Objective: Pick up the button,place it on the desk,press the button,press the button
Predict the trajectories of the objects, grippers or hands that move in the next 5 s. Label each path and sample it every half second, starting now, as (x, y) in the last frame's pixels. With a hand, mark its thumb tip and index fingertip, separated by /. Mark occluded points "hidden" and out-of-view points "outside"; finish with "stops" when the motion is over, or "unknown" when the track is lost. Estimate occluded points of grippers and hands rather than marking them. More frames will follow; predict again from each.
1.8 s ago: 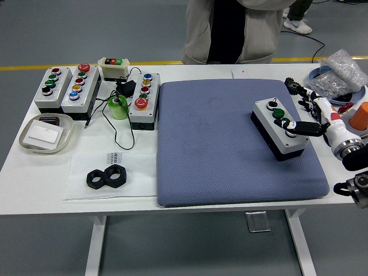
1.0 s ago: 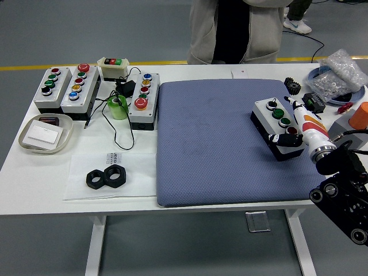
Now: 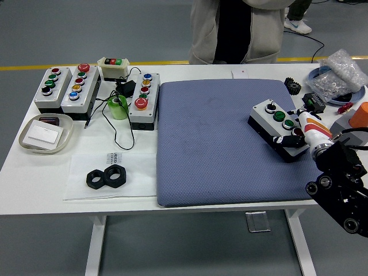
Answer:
grey button box with selector switch and three buttons: (279, 131) (274, 129) (241, 148) (238, 161) (241, 156) stops
robot hand: (274, 140)/(288, 112) (272, 141)/(284, 112) (247, 164)/(238, 128) (244, 175)/(231, 141) (248, 169)/(234, 136) (253, 170)/(232, 128) (264, 145)/(251, 96) (277, 139)/(266, 107) (280, 150)/(267, 134) (276, 160)/(265, 145) (276, 162)/(266, 147)

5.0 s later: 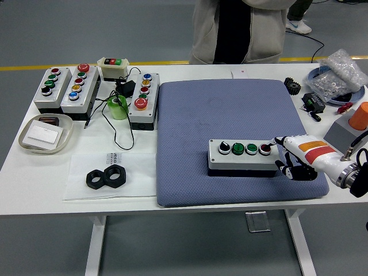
grey button box with selector switch and three buttons: (244, 158) (244, 158) (244, 158) (244, 158) (244, 159) (244, 158) (244, 158) (244, 158) (244, 158) (263, 140) (281, 126)
robot hand: (276, 162)/(266, 147) (272, 157)/(261, 142) (266, 154)/(253, 141) (260, 157)/(249, 144) (262, 163)/(252, 148) (263, 155)/(251, 143) (280, 129)/(283, 102) (298, 106)/(316, 68) (325, 100)/(343, 79) (337, 100)/(350, 87) (338, 102)/(350, 88)
human hand: outside outside outside outside outside outside outside outside (254, 154)/(231, 168) (270, 121)/(248, 141) (289, 103)/(268, 122)

